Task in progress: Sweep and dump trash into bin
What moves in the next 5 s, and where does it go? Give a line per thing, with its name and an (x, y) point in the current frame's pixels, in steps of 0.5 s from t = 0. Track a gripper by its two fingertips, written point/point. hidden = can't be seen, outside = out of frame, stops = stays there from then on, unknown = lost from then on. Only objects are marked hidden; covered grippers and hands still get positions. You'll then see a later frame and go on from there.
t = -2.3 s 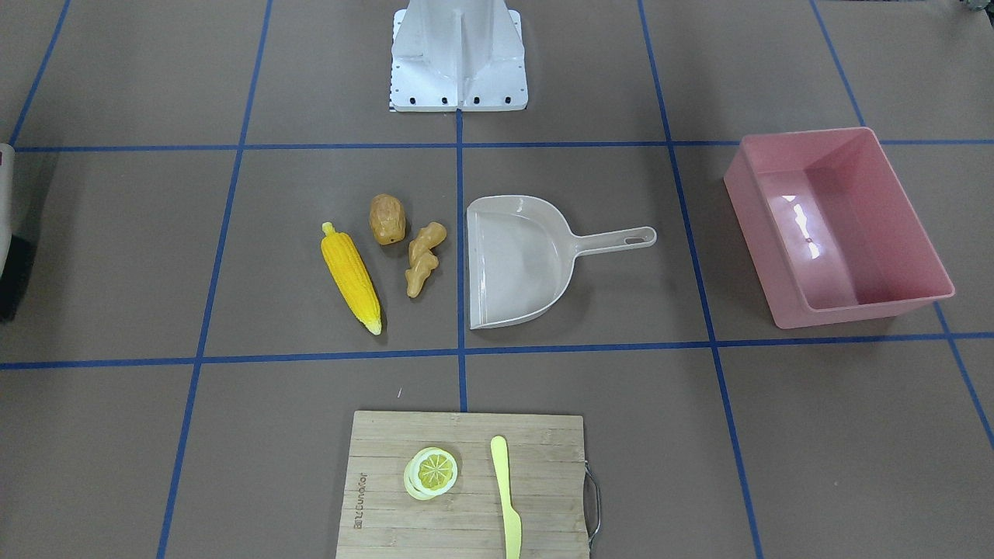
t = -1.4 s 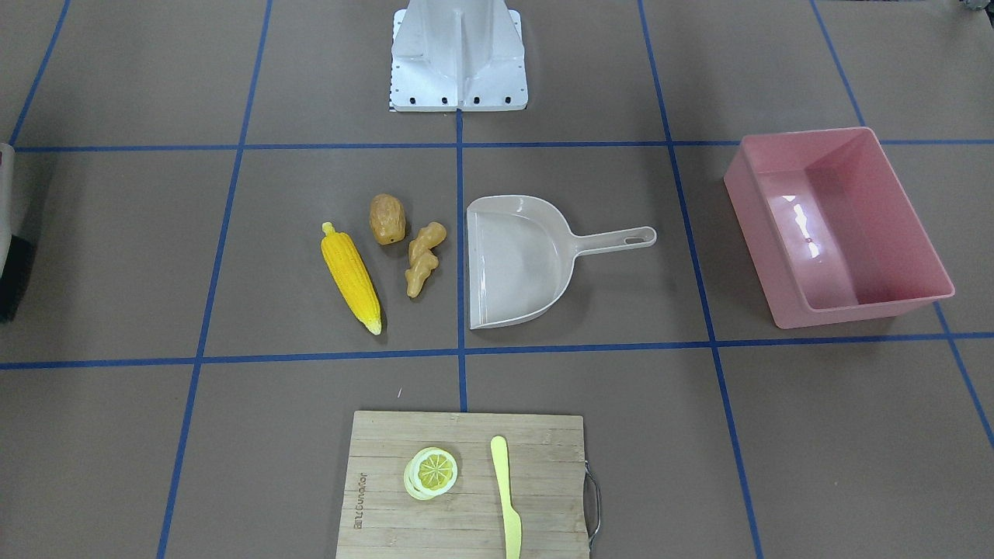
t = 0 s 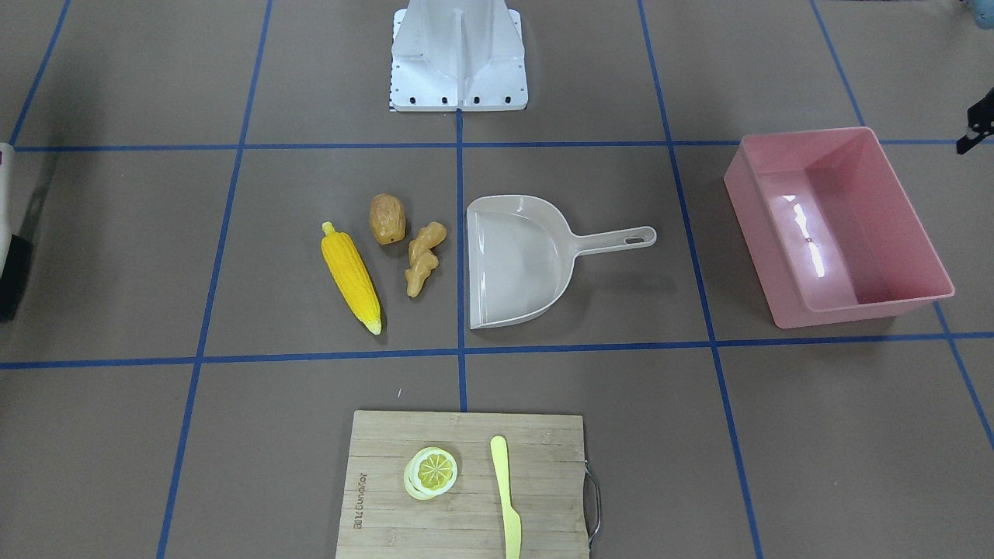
white brush with black bristles: (6, 242) (6, 242) (6, 242) (6, 242) (6, 242) (28, 241) (62, 239) (96, 238) (172, 226) (250, 214) (293, 205)
robot's left gripper: outside/(938, 159) (807, 236)/(757, 190) (717, 232)/(676, 179) (737, 234)/(697, 182) (744, 236)/(703, 184) (684, 221)/(653, 169) (670, 246)/(650, 193) (625, 258)/(611, 207) (591, 258)/(582, 210) (580, 268)/(569, 219) (586, 281)/(575, 233)
robot's right gripper: outside outside (1, 202)/outside (30, 192)/outside (34, 186)/outside (27, 183)/(6, 183) (40, 175)/(24, 176) (116, 163)/(100, 164) (204, 144)/(189, 145) (264, 144)/(249, 145) (309, 135)/(293, 138)

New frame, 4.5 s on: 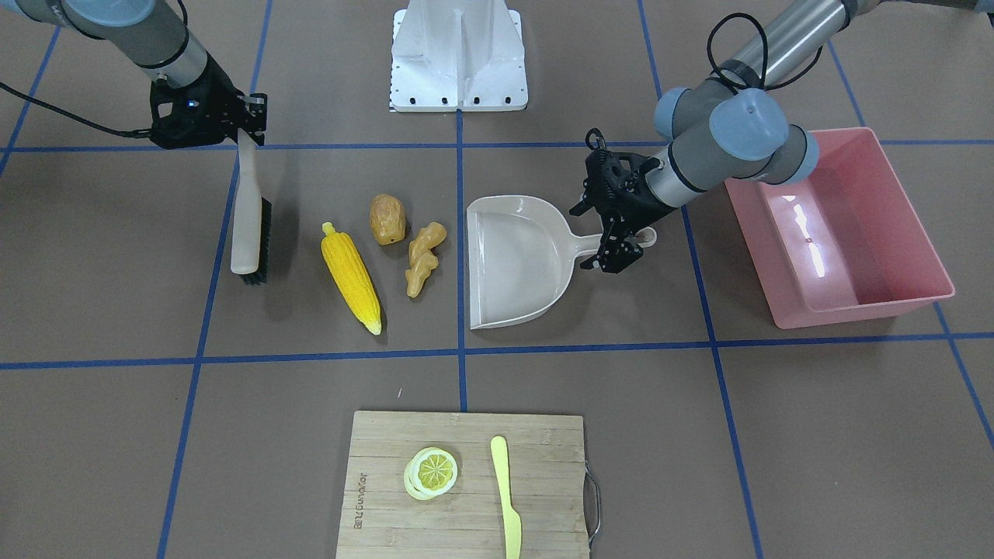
yellow corn cob: (353, 279) (363, 281) (374, 283) (384, 286) (392, 291) (400, 297) (405, 301) (403, 316) (400, 340) (403, 343) (410, 343)
brown potato: (387, 219) (398, 217) (408, 214) (420, 213) (435, 213) (450, 213) (491, 217) (523, 220) stops
ginger root: (422, 258) (425, 258) (427, 259) (433, 261) (446, 267) (460, 274) stops
white brush with black bristles: (248, 214) (291, 206) (334, 197) (372, 192) (396, 195) (420, 199) (439, 204) (424, 218) (380, 245) (363, 284) (357, 314)
robot's right gripper: (262, 144)/(247, 145) (308, 136)/(292, 138) (334, 127)/(319, 129) (373, 125)/(358, 127) (399, 131)/(384, 133) (416, 131)/(401, 133) (445, 136)/(430, 138) (444, 143)/(428, 144) (394, 162)/(377, 163) (350, 194)/(333, 194) (366, 241)/(349, 242)

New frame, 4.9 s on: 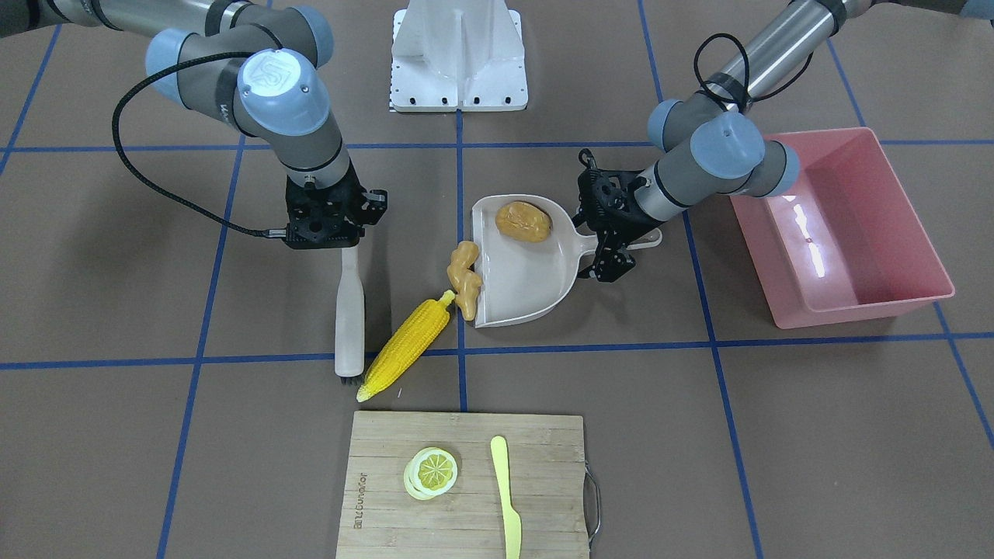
yellow corn cob: (405, 345) (427, 337) (450, 326) (472, 314) (491, 306) (504, 302) (506, 301) (505, 302) (500, 304) (503, 297) (505, 291)
ginger root: (464, 278) (467, 276) (474, 266) (485, 253) (493, 244) stops
white brush with black bristles: (349, 314) (386, 315) (420, 298) (452, 271) (478, 249) (496, 232) (454, 245) (409, 270) (397, 313) (406, 293) (415, 274)
robot's right gripper: (362, 234)/(345, 235) (393, 243)/(376, 243) (434, 227)/(418, 227) (466, 203)/(450, 204) (489, 179)/(473, 180) (512, 160)/(496, 161) (491, 143)/(474, 144) (413, 199)/(396, 199) (412, 240)/(395, 240) (450, 209)/(434, 209) (472, 186)/(456, 187)

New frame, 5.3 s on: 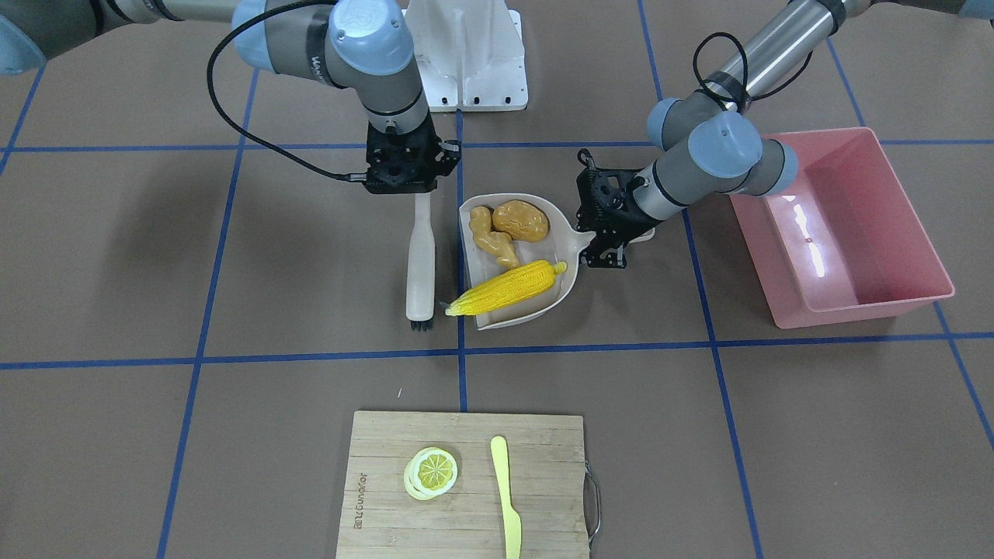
yellow corn cob: (506, 287) (506, 286) (509, 284) (557, 282) (604, 279) (675, 267) (784, 239) (893, 210) (907, 190) (867, 194) (825, 212)
brown potato: (520, 220) (519, 218) (521, 215) (556, 209) (592, 203) (654, 194) (761, 181) (868, 168) (912, 161) (925, 165) (939, 173)
ginger root: (492, 239) (490, 236) (491, 233) (527, 229) (563, 225) (623, 217) (723, 204) (822, 191) (828, 187) (807, 191) (800, 195)
white dustpan: (528, 259) (526, 256) (529, 253) (570, 249) (610, 245) (677, 235) (786, 218) (895, 200) (943, 191) (956, 191) (967, 194)
white brush with black bristles: (421, 262) (335, 275) (249, 286) (164, 268) (78, 251) (24, 240) (20, 238) stops
robot's left gripper: (567, 260)/(565, 252) (565, 255)/(565, 254) (562, 251)/(561, 250) (570, 244)/(570, 243) (617, 247)/(617, 246) (723, 230)/(722, 230) (864, 216)/(863, 216) (968, 180)/(968, 180) outside outside outside
robot's right gripper: (439, 187)/(423, 187) (349, 200)/(332, 200) (252, 216)/(234, 216) (166, 215)/(149, 214) (91, 181)/(75, 181) (52, 174)/(36, 175) (43, 176)/(28, 176) (46, 175)/(14, 176) (33, 176)/outside outside outside

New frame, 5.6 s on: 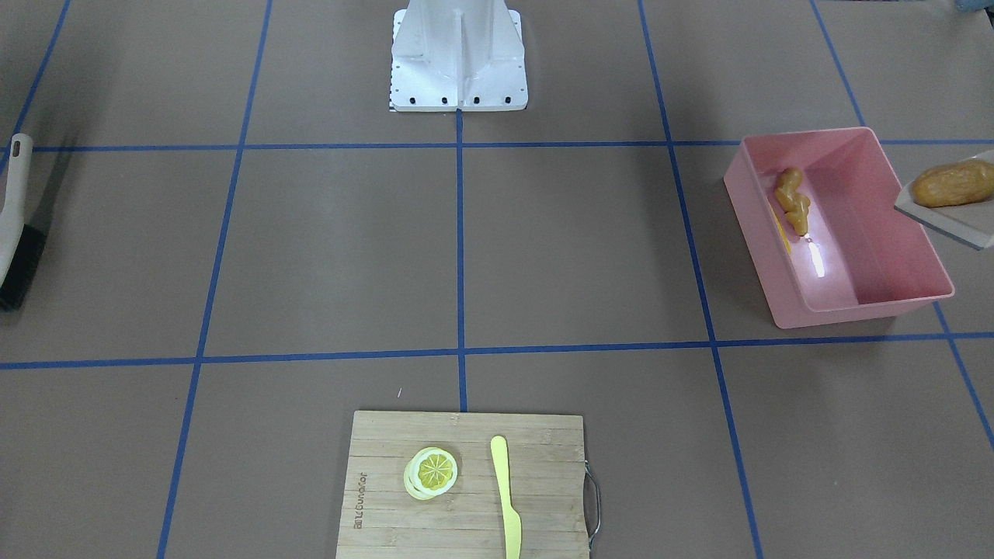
brown potato: (954, 183) (913, 168) (872, 152) (770, 151) (754, 158) (774, 166) (807, 174) (876, 179) (945, 184) (923, 195) (886, 208)
white dustpan: (978, 197) (954, 189) (930, 180) (818, 192) (797, 200) (814, 206) (846, 209) (913, 207) (981, 205) (951, 193) (904, 180)
robot's left gripper: outside outside (949, 162)/(948, 162) (829, 184)/(829, 183) (683, 225)/(682, 224) (732, 216)/(731, 215) (928, 187)/(927, 187) outside outside outside outside

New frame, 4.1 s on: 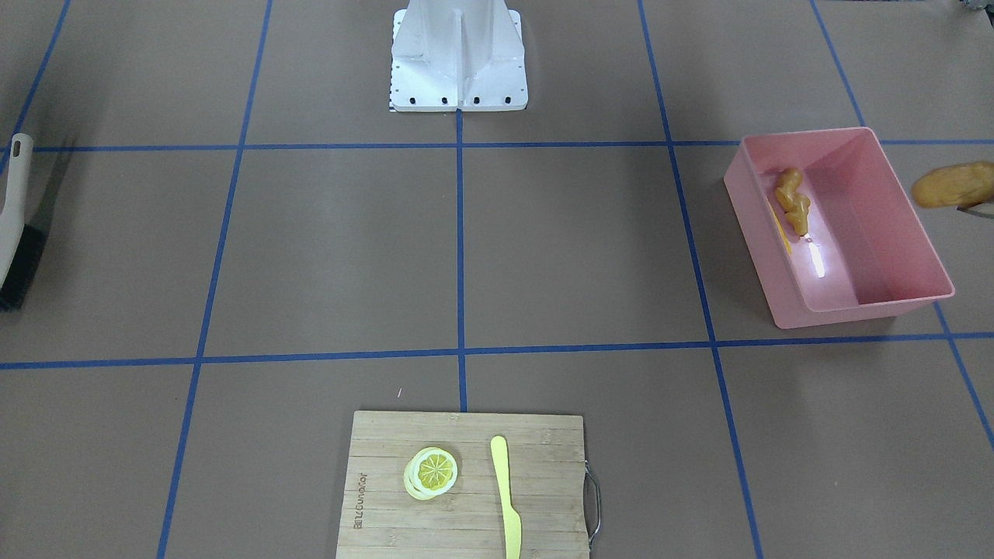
brown potato: (955, 185) (917, 197) (880, 210) (853, 219) stops
white dustpan: (991, 205) (944, 191) (897, 178) (823, 172) (679, 189) (551, 206) (548, 226) (545, 247) (541, 258) (537, 267) (536, 270)
robot's left gripper: outside outside outside (842, 177)/(841, 176) (642, 201)/(642, 200) (595, 212)/(595, 211) (595, 239)/(595, 238) (587, 252)/(587, 252) (579, 260)/(579, 259) (578, 268)/(578, 267) (576, 271)/(576, 271)

